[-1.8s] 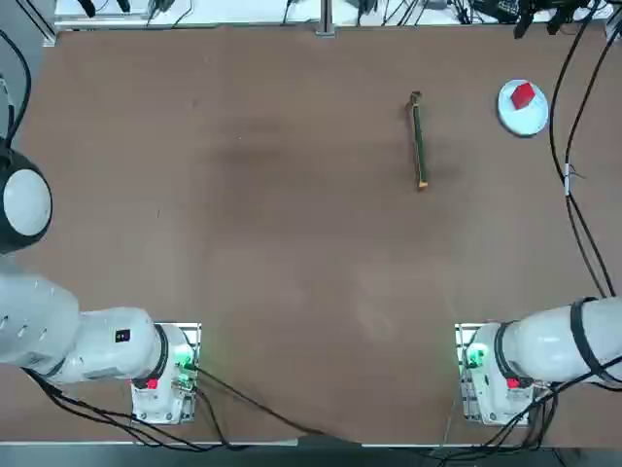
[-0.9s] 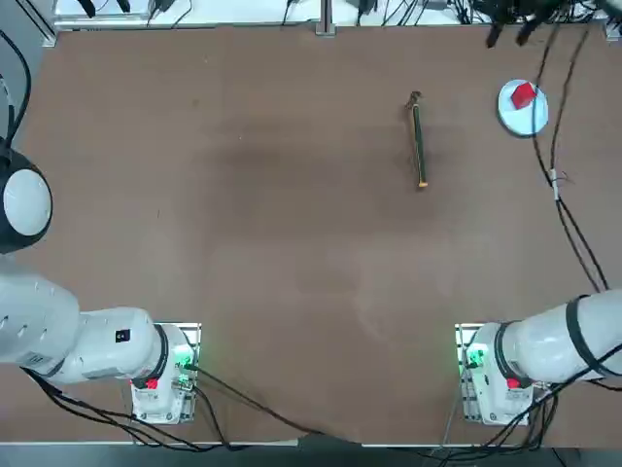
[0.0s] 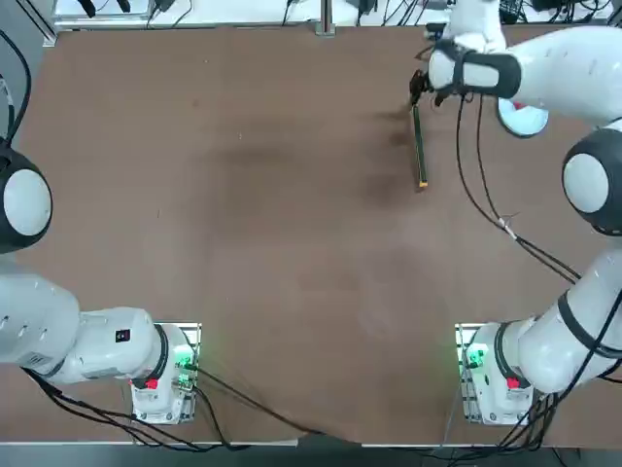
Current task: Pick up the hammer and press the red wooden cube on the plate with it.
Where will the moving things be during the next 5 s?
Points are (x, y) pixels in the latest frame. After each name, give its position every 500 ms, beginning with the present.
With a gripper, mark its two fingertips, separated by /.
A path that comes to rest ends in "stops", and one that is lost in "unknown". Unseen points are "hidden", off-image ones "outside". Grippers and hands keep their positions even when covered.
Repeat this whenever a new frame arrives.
hammer with green handle: (419, 139) (419, 139) (419, 139) (419, 139) (417, 139) (435, 127) (494, 102) (542, 99) (541, 110) (539, 106) (544, 98)
right gripper: (413, 104)/(437, 106) (409, 118)/(431, 119) (409, 118)/(430, 119) (409, 121)/(428, 121) (411, 121)/(423, 121) (430, 109)/(439, 109) (486, 83)/(495, 84) (533, 80)/(542, 81) (532, 93)/(540, 94) (529, 89)/(538, 90) (533, 81)/(542, 82)

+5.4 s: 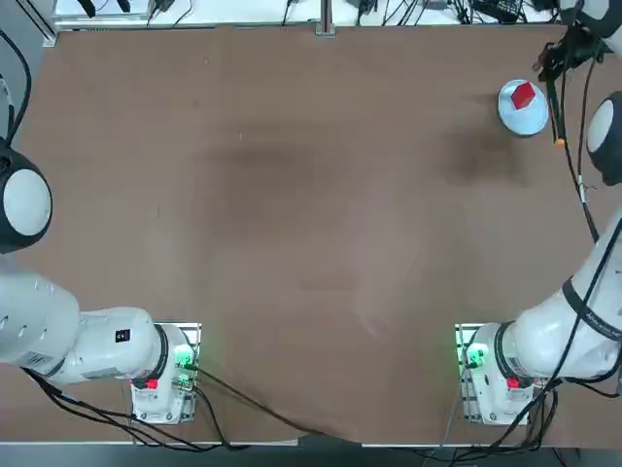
hammer with green handle: (553, 96) (533, 114) (546, 99) (544, 96) (536, 97) (519, 102) (472, 116) (425, 131) (418, 135) (422, 138) (423, 139)
right gripper: (541, 80)/(550, 82) (525, 98)/(534, 100) (535, 82)/(545, 84) (533, 78)/(543, 80) (526, 79)/(536, 81) (510, 83)/(519, 85) (465, 97)/(474, 99) (419, 112)/(428, 113) (413, 117)/(422, 117) (415, 121)/(424, 121) (414, 123)/(428, 123)

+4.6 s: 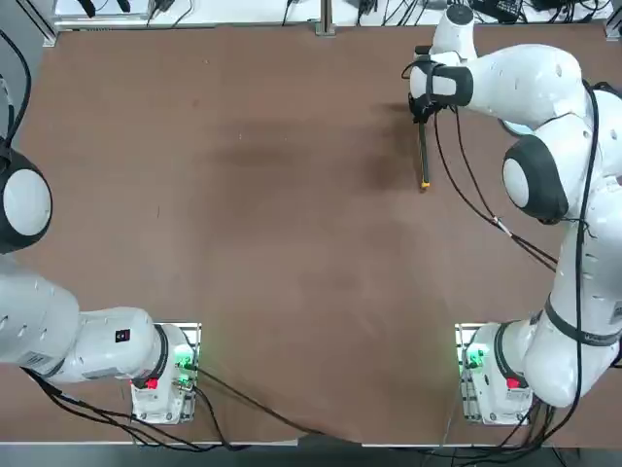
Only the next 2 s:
right gripper: (416, 123)/(425, 123) (413, 123)/(429, 123) (414, 104)/(436, 104) (447, 59)/(473, 59) (476, 38)/(504, 37)

